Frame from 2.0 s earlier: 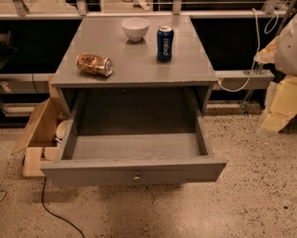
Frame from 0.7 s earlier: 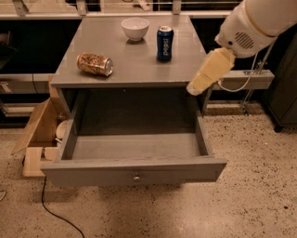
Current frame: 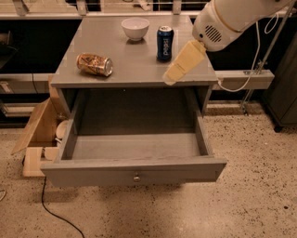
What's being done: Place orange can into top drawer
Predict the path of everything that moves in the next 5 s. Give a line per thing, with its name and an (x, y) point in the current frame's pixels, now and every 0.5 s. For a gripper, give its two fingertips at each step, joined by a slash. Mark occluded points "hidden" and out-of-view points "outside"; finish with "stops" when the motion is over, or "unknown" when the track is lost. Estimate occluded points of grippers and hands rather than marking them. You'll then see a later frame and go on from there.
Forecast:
orange can: (95, 65) (95, 65) (95, 65) (95, 65) (95, 65) (95, 65) (95, 65) (95, 65) (91, 65) (91, 63) (105, 64)
robot gripper: (167, 82)/(195, 35) (145, 74)/(173, 32) (123, 70)/(148, 32) (104, 67)/(128, 30) (98, 68)/(120, 30) (95, 70)/(114, 33) (86, 74)/(102, 37) (82, 77)/(95, 42) (84, 76)/(94, 50) (89, 73)/(97, 55) (105, 76)/(114, 57)

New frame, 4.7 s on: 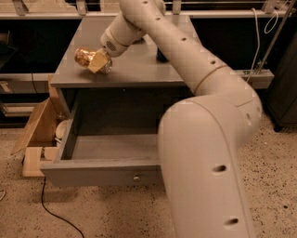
orange can: (93, 60) (110, 66) (117, 73) (120, 91) (122, 118) (124, 125) (126, 129) (127, 132) (129, 132) (130, 131) (131, 134)
robot gripper: (92, 72)/(100, 53) (112, 79)/(120, 59) (118, 87)/(127, 66) (121, 104)/(129, 83) (122, 130)/(130, 110) (125, 137)/(132, 117) (127, 141)/(134, 122) (128, 143)/(135, 125) (129, 144)/(136, 125) (131, 143)/(138, 124) (130, 145)/(140, 123)

